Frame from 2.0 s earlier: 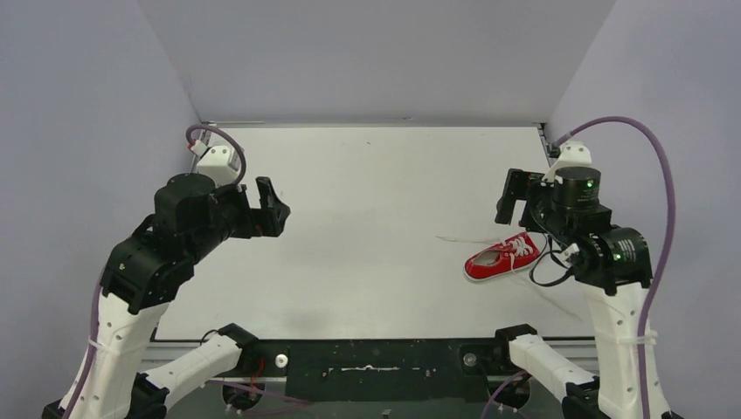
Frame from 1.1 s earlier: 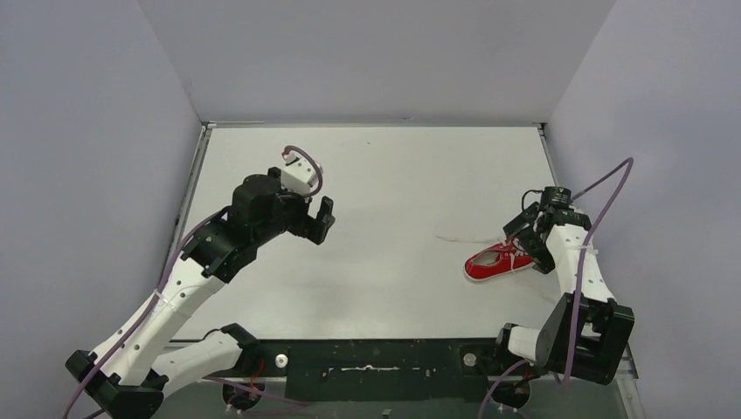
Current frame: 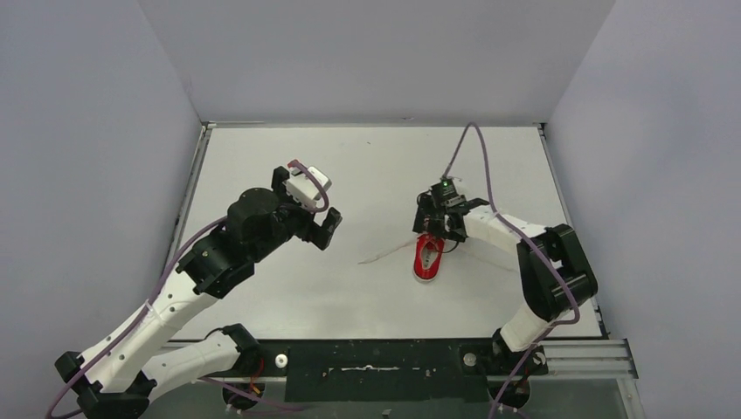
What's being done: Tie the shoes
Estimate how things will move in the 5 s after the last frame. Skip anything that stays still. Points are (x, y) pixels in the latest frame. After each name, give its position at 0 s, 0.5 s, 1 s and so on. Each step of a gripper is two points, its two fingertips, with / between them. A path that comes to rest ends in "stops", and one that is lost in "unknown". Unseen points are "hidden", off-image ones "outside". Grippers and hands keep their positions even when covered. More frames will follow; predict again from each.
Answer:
red sneaker with white laces: (432, 241) (410, 252) (418, 251) (418, 251) (407, 251) (408, 251) (413, 252) stops
robot's left gripper: (307, 190)/(340, 216) (320, 202)/(351, 221) (331, 241)/(359, 247) (366, 258)/(384, 263) (383, 258)/(391, 262) (388, 253)/(394, 256) (390, 253)/(396, 256) (399, 255)/(402, 257) (397, 252)/(398, 252) (396, 253)/(396, 253) (402, 252)/(403, 252)
robot's right gripper: (418, 231)/(446, 237) (397, 254)/(429, 250) (411, 231)/(443, 237) (447, 265)/(465, 274) (433, 270)/(447, 279) (447, 267)/(462, 276) (448, 268)/(463, 278) (451, 261)/(468, 270) (463, 253)/(483, 269) (451, 242)/(462, 257) (450, 241)/(451, 243)

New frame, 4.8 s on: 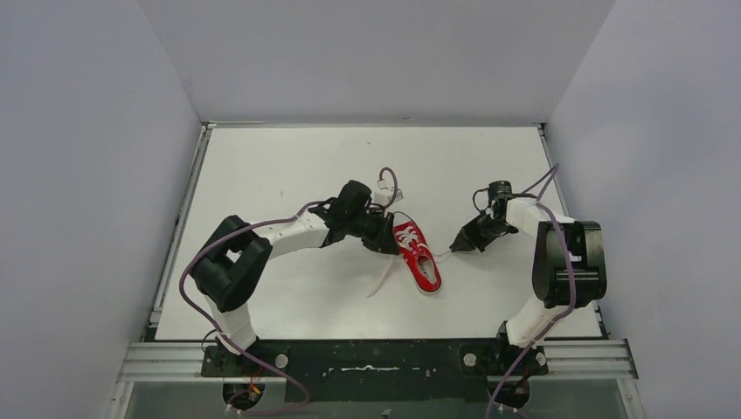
robot's left gripper: (399, 252)/(400, 252) (408, 249)/(409, 250) (414, 243)/(416, 244) (419, 235)/(421, 237) (413, 238)/(417, 241) (409, 239)/(410, 240) (420, 233)/(420, 233) (424, 229)/(426, 231) (425, 230)/(428, 232) (424, 228)/(425, 228) (413, 237)/(414, 237)
robot's right gripper: (451, 248)/(453, 250) (438, 238)/(439, 239) (420, 218)/(422, 220) (418, 212)/(419, 214) (418, 213)/(420, 215) (418, 214)/(419, 215) (417, 214)/(418, 216) (418, 211)/(420, 213) (418, 211)/(419, 213) (417, 213)/(418, 214) (394, 215)/(408, 225)

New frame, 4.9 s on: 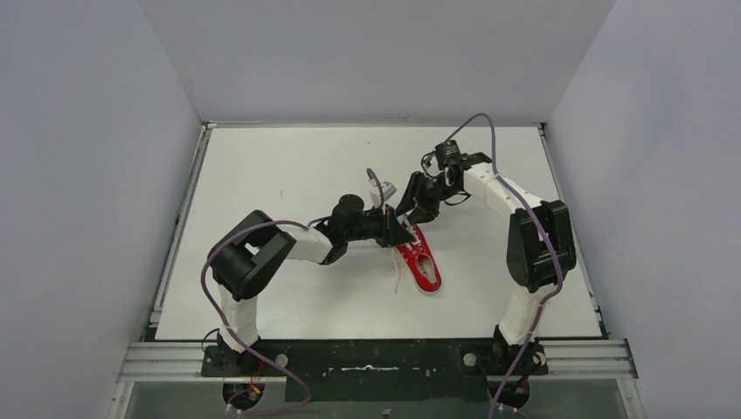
robot's right gripper: (394, 216)/(403, 223) (405, 207)/(420, 220) (378, 218)/(380, 219) (375, 229)/(392, 236) (423, 215)/(447, 222) (395, 278)/(411, 270) (386, 271)/(402, 262) (406, 262)/(408, 261) (427, 228)/(429, 227) (417, 216)/(418, 215) (409, 223)/(410, 224)

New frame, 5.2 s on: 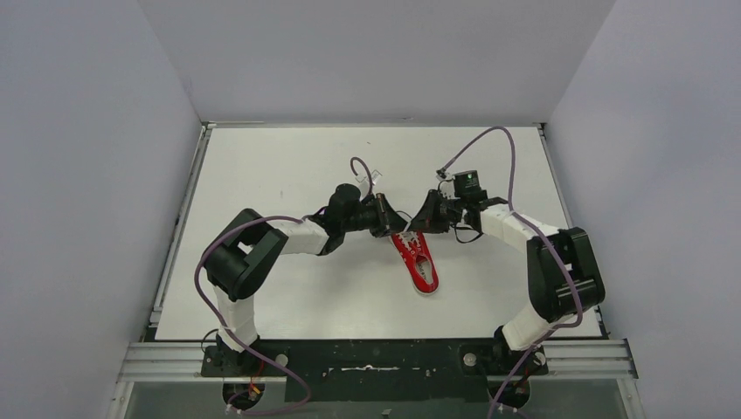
robot's left gripper: (412, 228)/(413, 227) (412, 231)/(413, 231) (411, 228)/(414, 227) (370, 219)/(385, 217) (411, 245)/(415, 246) (408, 245)/(414, 248) (409, 243)/(416, 246) (410, 245)/(411, 245) stops
robot's right gripper: (407, 228)/(409, 229) (404, 240)/(405, 241) (407, 243)/(408, 244) (406, 241)/(407, 242) (409, 243)/(410, 244) (409, 240)/(410, 242) (409, 240)/(410, 241) (408, 239)/(410, 240) (421, 227)/(435, 234) (419, 242)/(430, 246) (411, 244)/(415, 244)

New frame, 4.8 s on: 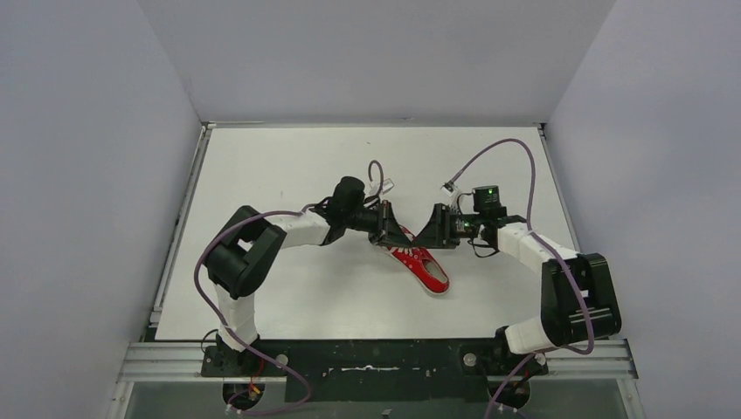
robot's left gripper: (411, 244)/(412, 244) (410, 244)/(410, 244) (409, 244)/(410, 244) (378, 238)/(391, 237) (380, 244)/(391, 257) (380, 239)/(390, 251) (384, 247)/(385, 248) (366, 263)/(366, 264) (353, 260)/(354, 260) (345, 270)/(346, 270) (339, 269)/(349, 271)
robot's right gripper: (412, 243)/(419, 244) (411, 245)/(413, 245) (410, 249)/(412, 249) (421, 252)/(423, 253) (422, 251)/(424, 252) (423, 254)/(425, 255) (438, 249)/(439, 249) (473, 261)/(476, 262) (504, 238)/(507, 239) (511, 256)/(513, 257) (496, 254)/(503, 257)

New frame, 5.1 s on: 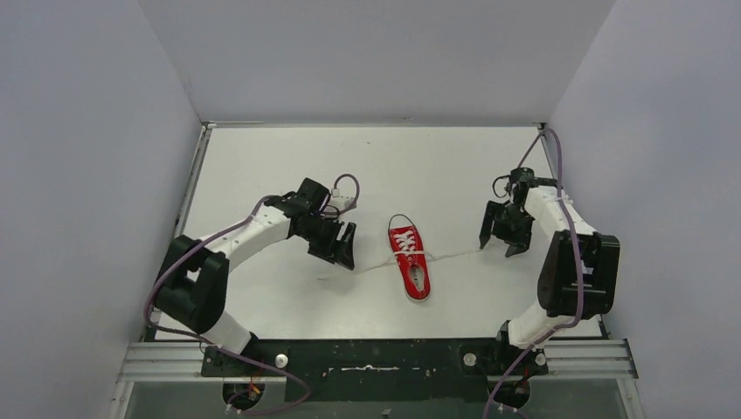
robot's left gripper: (336, 262)/(353, 267) (376, 253)/(385, 265) (386, 254)/(392, 261) (389, 256)/(394, 260) (390, 257)/(391, 258) (390, 248)/(390, 249) (399, 244)/(400, 244) (404, 240)/(404, 240) (408, 240)/(409, 240) (414, 237)/(414, 238) (415, 240)/(415, 241)
robot's right gripper: (482, 247)/(506, 255) (447, 226)/(475, 219) (445, 238)/(462, 218) (449, 262)/(461, 242) (453, 251)/(454, 249) (452, 246)/(454, 246) (451, 257)/(453, 258) (445, 261)/(459, 263) (450, 285)/(459, 287) (449, 261)/(451, 262) (412, 209)/(413, 210)

